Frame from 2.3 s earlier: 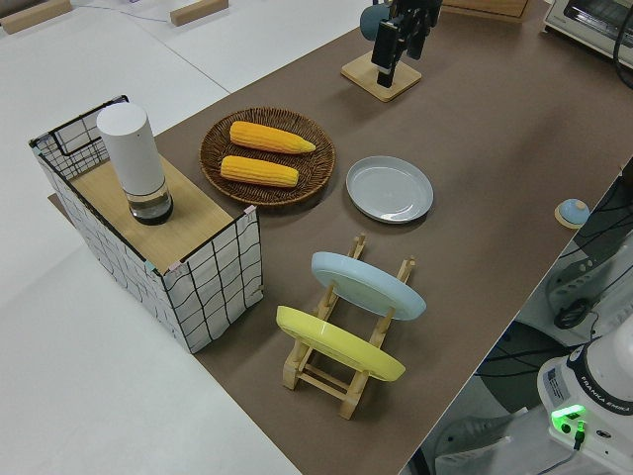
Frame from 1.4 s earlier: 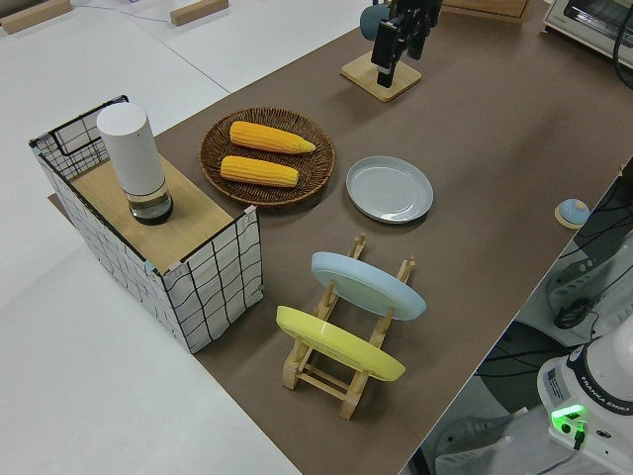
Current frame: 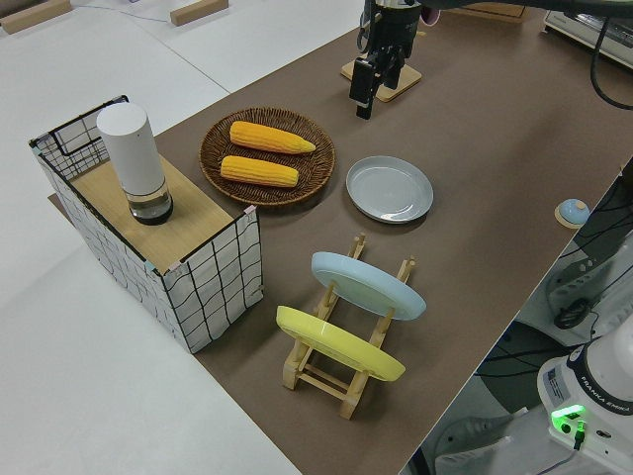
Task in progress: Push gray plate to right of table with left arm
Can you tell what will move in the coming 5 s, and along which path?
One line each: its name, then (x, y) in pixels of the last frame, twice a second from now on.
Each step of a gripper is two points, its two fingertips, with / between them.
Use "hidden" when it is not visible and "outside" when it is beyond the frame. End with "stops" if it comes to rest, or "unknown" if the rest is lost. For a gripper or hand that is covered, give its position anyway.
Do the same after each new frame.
gray plate: (390, 189) (390, 189) (390, 189) (390, 189) (390, 189) (390, 189) (390, 189) (392, 190) (394, 191) (398, 184) (403, 176)
black robot gripper: (363, 118)/(391, 88) (359, 149)/(386, 119) (356, 180)/(381, 150) (362, 205)/(385, 175) (374, 226)/(397, 195) (376, 227)/(393, 201) (378, 228)/(390, 206) (379, 226)/(387, 212) (380, 224)/(384, 217) (385, 216)/(389, 209) (390, 208)/(394, 202)

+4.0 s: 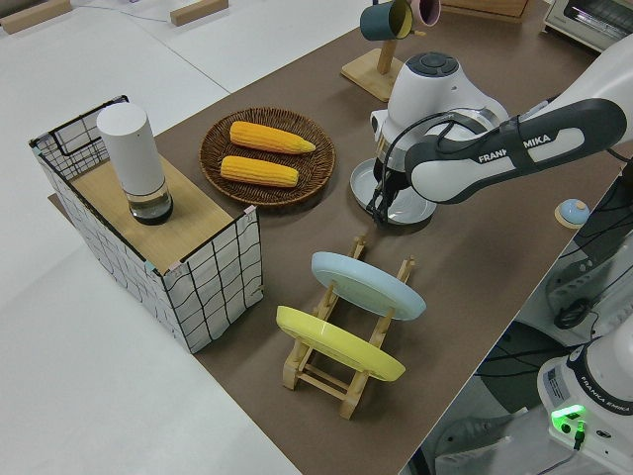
gray plate: (394, 191) (398, 184) (403, 176) (413, 167) (433, 153) (454, 139) (472, 129) (490, 120) (495, 117) (500, 115) (501, 114)
black robot gripper: (380, 224)/(384, 217) (385, 216)/(389, 209) (390, 208)/(394, 202) (402, 198)/(406, 192) (425, 183)/(429, 178) (449, 168)/(453, 163) (471, 158)/(475, 153) (491, 149)/(495, 143) (498, 150)/(508, 138) (505, 151)/(520, 133) (507, 143)/(524, 122)

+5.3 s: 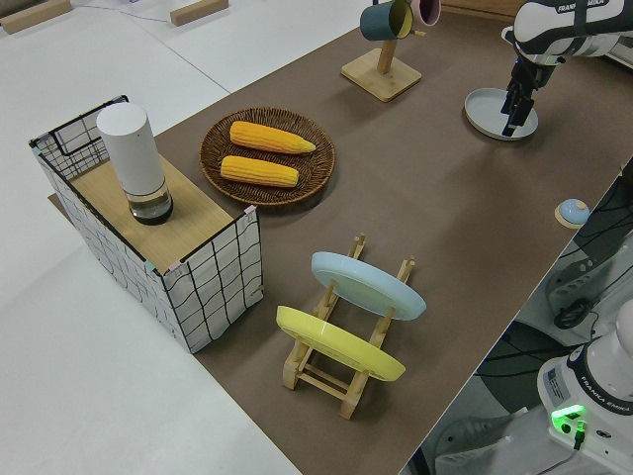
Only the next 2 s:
black robot gripper: (506, 136)/(523, 114) (483, 114)/(499, 92) (459, 93)/(475, 69) (442, 87)/(464, 62) (426, 80)/(453, 54)

